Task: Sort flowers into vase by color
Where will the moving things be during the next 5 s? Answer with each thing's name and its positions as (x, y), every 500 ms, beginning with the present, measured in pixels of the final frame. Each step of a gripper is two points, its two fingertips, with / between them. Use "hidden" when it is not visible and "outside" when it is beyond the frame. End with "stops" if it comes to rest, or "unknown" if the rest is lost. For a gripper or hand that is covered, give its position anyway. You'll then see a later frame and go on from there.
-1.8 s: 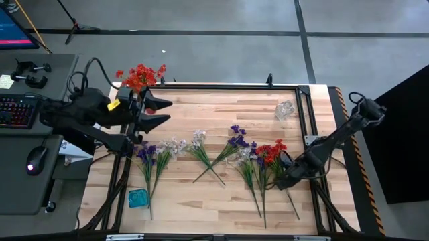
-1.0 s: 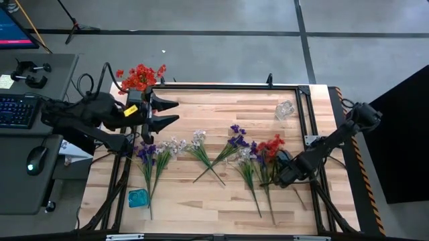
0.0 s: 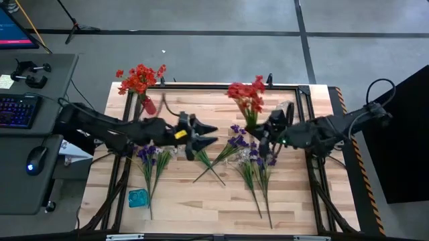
red flower bunch: (249, 107) (240, 108) (231, 109) (229, 109) (233, 107) (221, 96) (138, 75) (158, 82) (168, 76) stops
robot's left gripper: (219, 131)/(219, 140) (233, 129)/(234, 140) (235, 131)/(235, 142) (235, 134)/(235, 140) (231, 133)/(231, 134) (205, 116)/(205, 116) (157, 97)/(157, 97) (161, 94)/(161, 94) (164, 90)/(164, 90) (165, 85)/(165, 85) (163, 88)/(163, 88)
robot's right gripper: (245, 126)/(245, 126) (230, 124)/(230, 124) (226, 129)/(226, 129) (223, 130)/(223, 130) (224, 129)/(224, 125) (240, 113)/(243, 100) (244, 109)/(248, 96) (231, 104)/(238, 94) (229, 99)/(235, 90) (221, 98)/(226, 91) (221, 97)/(227, 90)

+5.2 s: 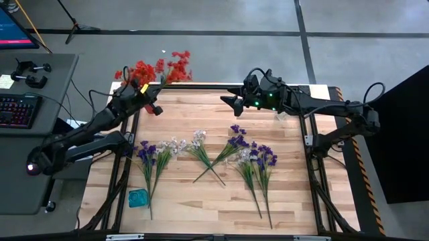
red flower bunch: (170, 74) (166, 70) (160, 66) (156, 64) (153, 61) (153, 61) (152, 60) (152, 59) (151, 58) (149, 58) (140, 58)
red flower bunch: (141, 80) (141, 80) (138, 79) (138, 79) (138, 80) (139, 80) (138, 79) (137, 79) (136, 79) (134, 79) (131, 80)
robot's left gripper: (162, 87)/(162, 87) (160, 83)/(160, 83) (154, 79)/(154, 79) (153, 80)/(153, 80) (152, 80)/(152, 80) (152, 79)/(152, 79) (152, 79)/(152, 79) (150, 77)/(150, 77) (150, 78)/(150, 78) (150, 77)/(150, 77) (144, 78)/(144, 78)

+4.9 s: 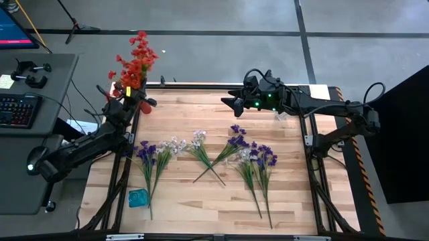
red flower bunch: (141, 58) (134, 59) (127, 59) (128, 61) (131, 63) (136, 67) (138, 72) (140, 77) (142, 75) stops
robot's left gripper: (146, 78)/(146, 78) (136, 76)/(136, 76) (137, 79)/(137, 79) (139, 82)/(139, 82) (143, 84)/(143, 84) (148, 86)/(148, 86) (150, 87)/(154, 89) (146, 77)/(155, 79) (139, 59)/(150, 63) (146, 66)/(156, 71) (144, 70)/(153, 74)

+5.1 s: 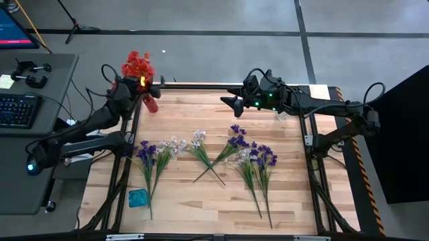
red flower bunch: (140, 73) (139, 73) (140, 74) (140, 76) (136, 77) (136, 81) (140, 87) (141, 91) (146, 95) (155, 101) (156, 102)
robot's left gripper: (142, 70)/(152, 74) (138, 73)/(148, 76) (135, 73)/(145, 77) (139, 85)/(148, 88) (130, 81)/(139, 84) (127, 87)/(136, 91) (124, 85)/(133, 89) (113, 69)/(123, 73) (101, 59)/(108, 62) (99, 61)/(106, 66) (87, 64)/(94, 68)
robot's right gripper: (221, 98)/(227, 91) (221, 98)/(227, 91) (221, 98)/(227, 91) (221, 98)/(227, 91) (221, 98)/(227, 91) (221, 98)/(227, 91) (221, 98)/(227, 90) (218, 102)/(223, 94) (182, 120)/(184, 112) (160, 112)/(162, 106) (158, 110)/(163, 104)

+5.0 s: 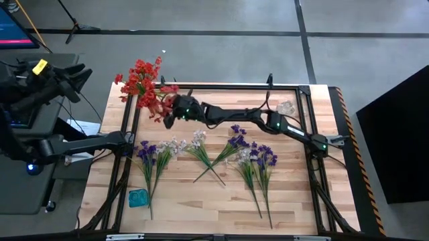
red flower bunch: (156, 102) (156, 102) (156, 102) (156, 102) (156, 102) (156, 102) (160, 98) (166, 96) (178, 98) (168, 94) (162, 107)
red flower bunch: (141, 80) (141, 80) (141, 80) (141, 80) (141, 80) (141, 80) (140, 80) (142, 79) (153, 80) (143, 81) (149, 85)
robot's left gripper: (87, 64)/(94, 68) (86, 61)/(92, 65) (129, 71)/(135, 76) (122, 100)/(125, 102) (137, 119)/(137, 119) (139, 108)/(139, 108) (139, 104)/(139, 104) (142, 102)/(142, 102) (148, 103)/(148, 103) (151, 110)/(151, 110) (155, 106)/(155, 106)
robot's right gripper: (158, 110)/(163, 104) (156, 104)/(159, 98) (155, 104)/(158, 98) (163, 93)/(165, 89) (185, 81)/(185, 81) (199, 73)/(199, 73) (199, 74)/(199, 74) (199, 75)/(199, 75) (199, 77)/(199, 77) (195, 84)/(195, 84) (194, 87)/(194, 87)

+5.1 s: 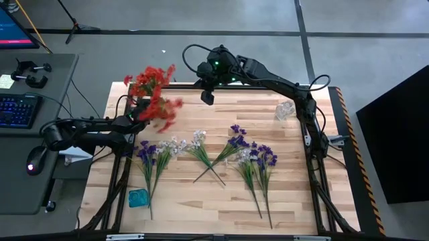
red flower bunch: (160, 110) (153, 115) (152, 115) (155, 115) (159, 113) (162, 111) (166, 111) stops
red flower bunch: (150, 86) (156, 88) (159, 89) (160, 88) (163, 86) (166, 84) (167, 84) stops
robot's left gripper: (155, 106)/(155, 106) (158, 108)/(158, 108) (160, 106)/(160, 106) (160, 106)/(160, 106) (163, 101)/(163, 101) (165, 105)/(165, 105) (169, 108)/(169, 108) (160, 112)/(166, 113) (162, 116)/(167, 117) (160, 117)/(164, 118) (159, 114)/(162, 116)
robot's right gripper: (194, 87)/(194, 87) (195, 88)/(195, 88) (196, 90)/(196, 90) (200, 86)/(200, 86) (202, 83)/(202, 83) (202, 83)/(202, 83) (201, 83)/(201, 83) (201, 83)/(201, 83) (215, 115)/(216, 113) (186, 138)/(191, 132) (188, 117)/(193, 110)

